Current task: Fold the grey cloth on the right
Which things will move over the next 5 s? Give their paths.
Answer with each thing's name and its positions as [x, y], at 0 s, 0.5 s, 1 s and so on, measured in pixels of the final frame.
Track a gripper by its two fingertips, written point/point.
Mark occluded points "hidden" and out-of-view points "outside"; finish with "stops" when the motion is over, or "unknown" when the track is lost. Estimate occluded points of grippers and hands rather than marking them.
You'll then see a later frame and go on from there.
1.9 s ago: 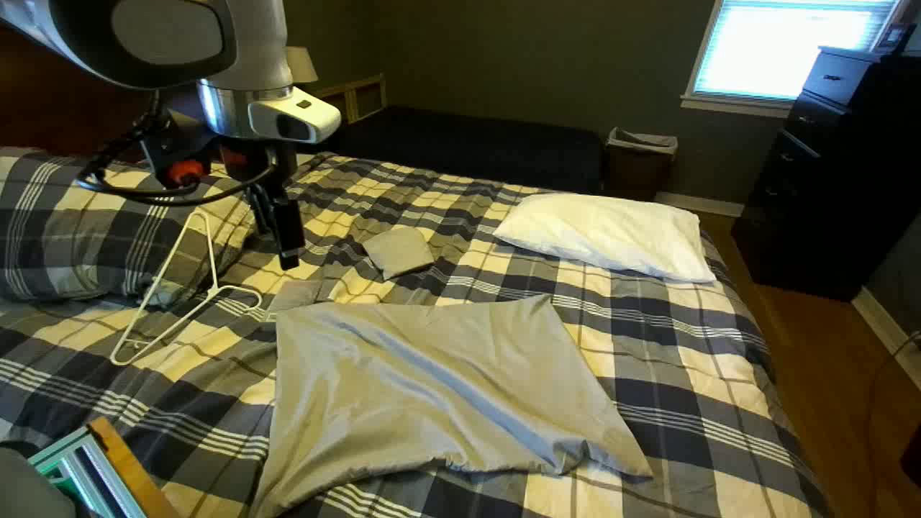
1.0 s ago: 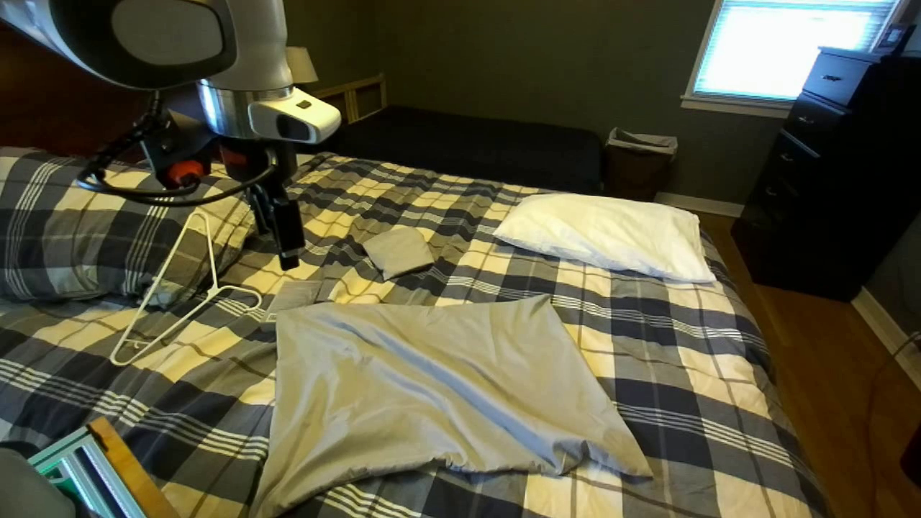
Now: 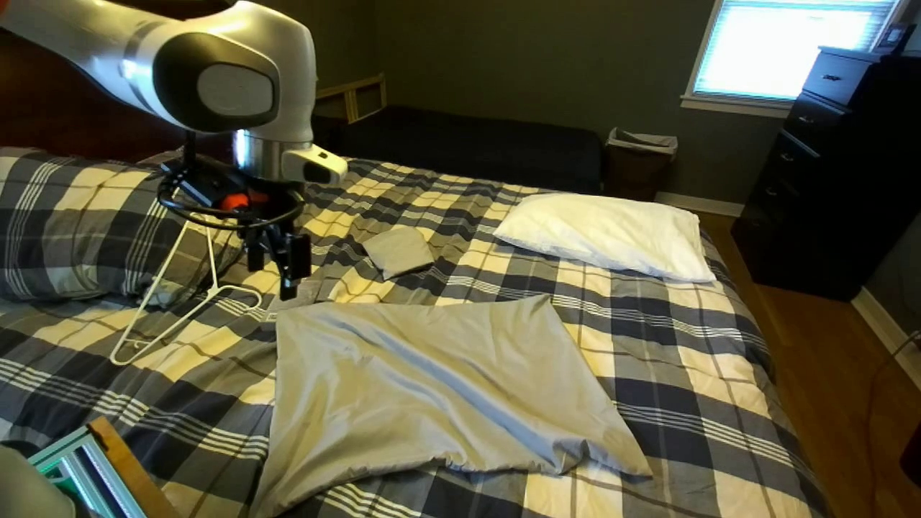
gripper: [290, 298]/[259, 273] [280, 311]/[240, 295] [311, 309]/[265, 307] [364, 282]/[322, 298] [366, 274]/[327, 292] [337, 266]/[307, 283] [314, 273]/[285, 289] [308, 281]/[277, 297] [281, 309]/[247, 323] [268, 327]/[235, 339] [271, 325]/[238, 338]

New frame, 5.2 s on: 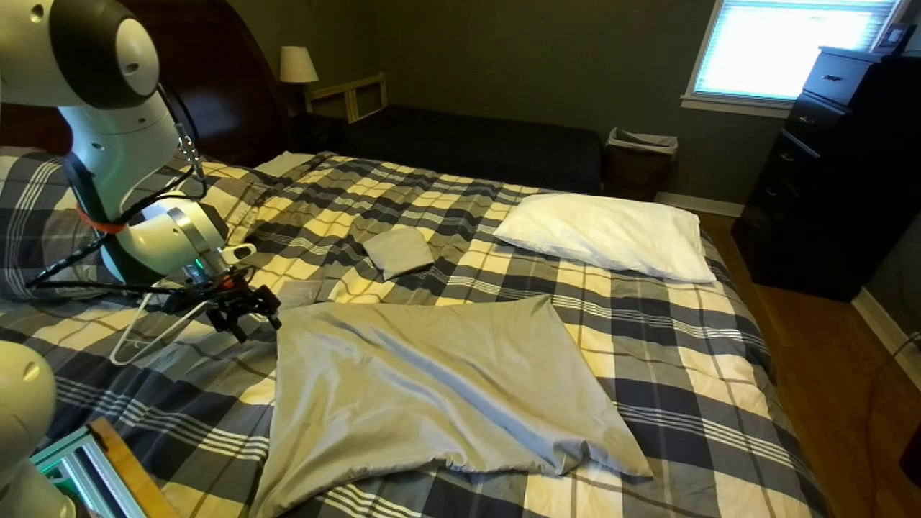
large grey cloth: [432, 391] [432, 391] [432, 391] [432, 391] [434, 392] [444, 393] [460, 392] [476, 389] [483, 386] [493, 388] [502, 388]
gripper: [279, 326]/[247, 339] [297, 324]/[267, 335] [299, 333]/[284, 338] [298, 337]/[298, 337] [306, 330]/[306, 330] [362, 296]/[362, 296] [373, 293]/[373, 293] [443, 288]/[442, 288] [465, 285]/[464, 285] [507, 290]/[507, 290] [539, 296]/[538, 296]

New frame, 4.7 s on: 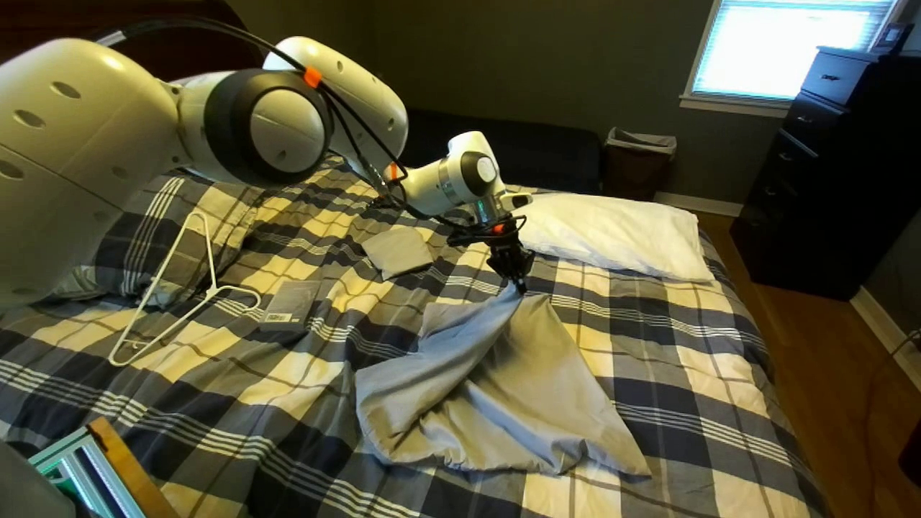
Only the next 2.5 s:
gripper: [524, 293]/[524, 293] [544, 295]/[544, 295] [557, 292]/[557, 292] [562, 289]/[555, 288] [561, 276]/[552, 271] [519, 271]/[505, 266]

